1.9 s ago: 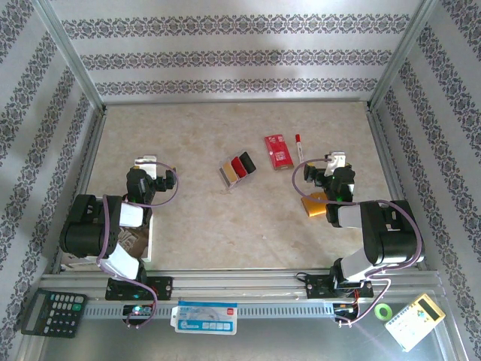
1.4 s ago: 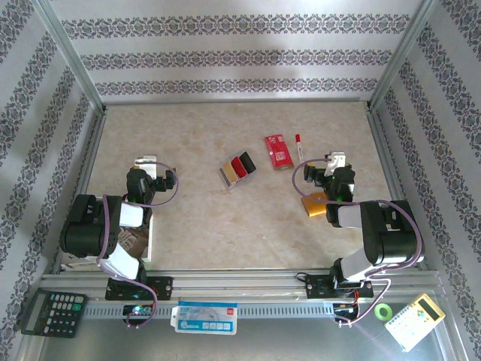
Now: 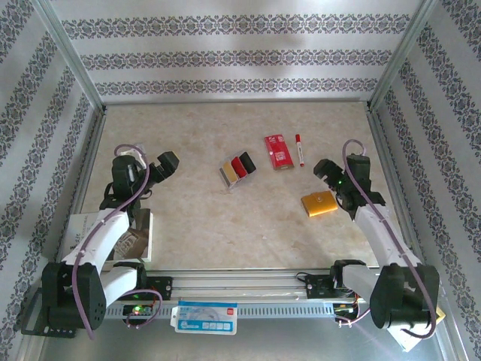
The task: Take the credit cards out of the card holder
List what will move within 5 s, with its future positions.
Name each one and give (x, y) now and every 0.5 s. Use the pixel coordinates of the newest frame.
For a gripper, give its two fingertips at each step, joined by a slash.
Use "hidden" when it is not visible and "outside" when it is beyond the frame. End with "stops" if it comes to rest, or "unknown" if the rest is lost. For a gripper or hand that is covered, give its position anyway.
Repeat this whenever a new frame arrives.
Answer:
orange card holder: (319, 203) (319, 203) (293, 206) (271, 209) (263, 213) (254, 215) (246, 218) (237, 221) (233, 222) (235, 222) (236, 219)
robot's left gripper: (157, 165)/(174, 154) (172, 167)/(189, 156) (176, 165)/(194, 154) (176, 164)/(195, 153) (177, 166)/(195, 156) (178, 169)/(197, 159) (185, 179)/(204, 168) (192, 200)/(212, 188) (204, 219)/(222, 207) (217, 224)/(226, 218) (223, 213)/(229, 210)
robot's right gripper: (321, 165)/(340, 180) (309, 183)/(326, 196) (285, 185)/(304, 194) (247, 192)/(267, 196) (258, 193)/(278, 195) (246, 216)/(264, 218) (247, 201)/(266, 200) (242, 211)/(260, 210) (240, 213)/(255, 215) (243, 216)/(250, 217) (242, 220)/(246, 220)

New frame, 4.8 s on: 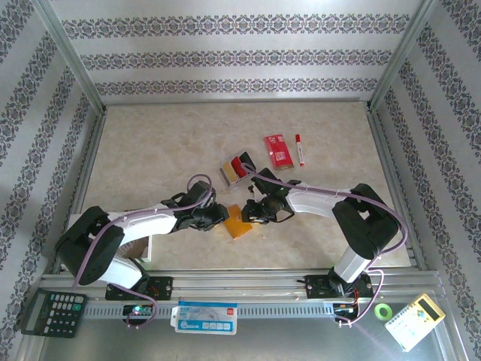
orange card holder: (236, 221) (235, 215) (236, 214) (237, 211) (239, 207) stops
robot's left gripper: (222, 219)/(228, 215) (223, 205)/(229, 202) (220, 210)/(229, 206) (225, 215)/(232, 212) (230, 211)/(231, 210) (233, 205)/(233, 205) (232, 206)/(233, 206) (231, 206)/(231, 206) stops
robot's right gripper: (243, 219)/(248, 220) (241, 217)/(246, 218) (241, 212)/(247, 213) (242, 210)/(247, 211) (245, 206)/(251, 207) (240, 200)/(249, 201) (235, 201)/(246, 202) (240, 201)/(249, 202) (246, 203)/(253, 204) (249, 199)/(254, 200) (250, 201)/(250, 201)

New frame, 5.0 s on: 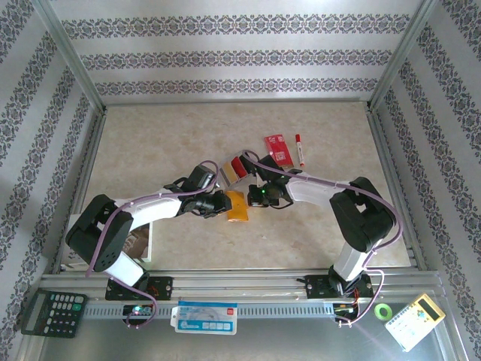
robot's left gripper: (228, 207)/(231, 206) (205, 188)/(221, 181) (188, 187)/(209, 178) (204, 189)/(219, 185) (235, 198)/(242, 197) (235, 208)/(239, 207) (236, 209)/(236, 209) (236, 209)/(236, 209) (214, 199)/(223, 197) (211, 210)/(217, 208) (213, 209)/(217, 208)
robot's right gripper: (250, 201)/(250, 201) (246, 196)/(247, 196) (235, 190)/(235, 190) (262, 197)/(262, 197) (263, 198)/(263, 199) (255, 203)/(260, 203) (250, 192)/(254, 193) (248, 202)/(248, 202) stops

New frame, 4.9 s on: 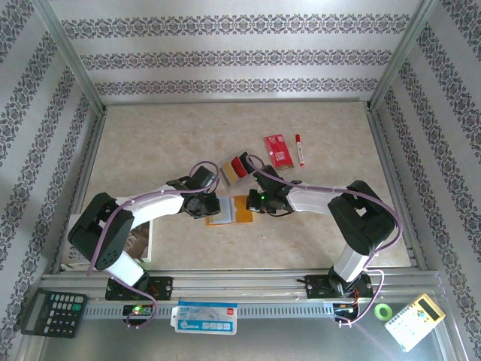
robot's right gripper: (247, 205)/(248, 205) (247, 205)/(248, 205) (247, 205)/(248, 205) (247, 194)/(250, 194) (239, 201)/(242, 202) (232, 204)/(234, 205) stops

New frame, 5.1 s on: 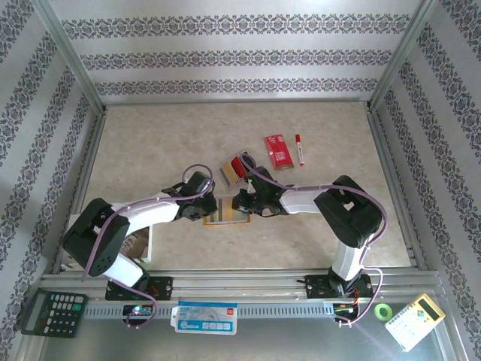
gold credit card with black stripe: (228, 209) (228, 208) (228, 208) (229, 208) (238, 208) (240, 192) (240, 173) (240, 154) (237, 151) (235, 156) (231, 160)
robot's left gripper: (211, 206)/(213, 206) (217, 204)/(219, 203) (217, 207)/(218, 207) (217, 207)/(220, 206) (213, 207)/(219, 205) (211, 186)/(224, 178) (232, 168)/(238, 162) (235, 150)/(235, 150) (217, 149)/(220, 144) (176, 174)/(193, 161) (168, 180)/(189, 170)
robot's right gripper: (232, 205)/(232, 205) (233, 204)/(234, 205) (230, 204)/(234, 205) (228, 207)/(231, 208) (239, 204)/(239, 204) (255, 182)/(255, 182) (245, 167)/(245, 167) (244, 153)/(244, 153) (240, 149)/(240, 149) (242, 156)/(242, 156) (231, 159)/(231, 159)

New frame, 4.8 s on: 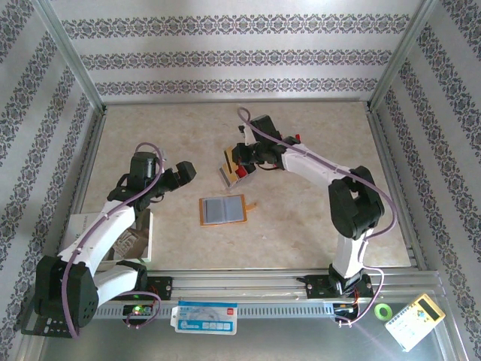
gold credit card with black stripe: (232, 159) (229, 162) (232, 166) (231, 169) stops
robot's left gripper: (171, 179)/(191, 168) (167, 178)/(188, 168) (168, 178)/(190, 169) (171, 180)/(192, 171) (161, 180)/(181, 168) (154, 182)/(174, 168) (158, 182)/(177, 168) (173, 192)/(187, 180) (191, 196)/(196, 191) (205, 204)/(206, 203) (207, 203)/(208, 203)
robot's right gripper: (233, 156)/(233, 156) (229, 158)/(229, 158) (232, 162)/(232, 162) (230, 163)/(237, 161) (218, 196)/(234, 192) (211, 208)/(229, 204) (210, 211)/(227, 207) (214, 209)/(223, 207) stops

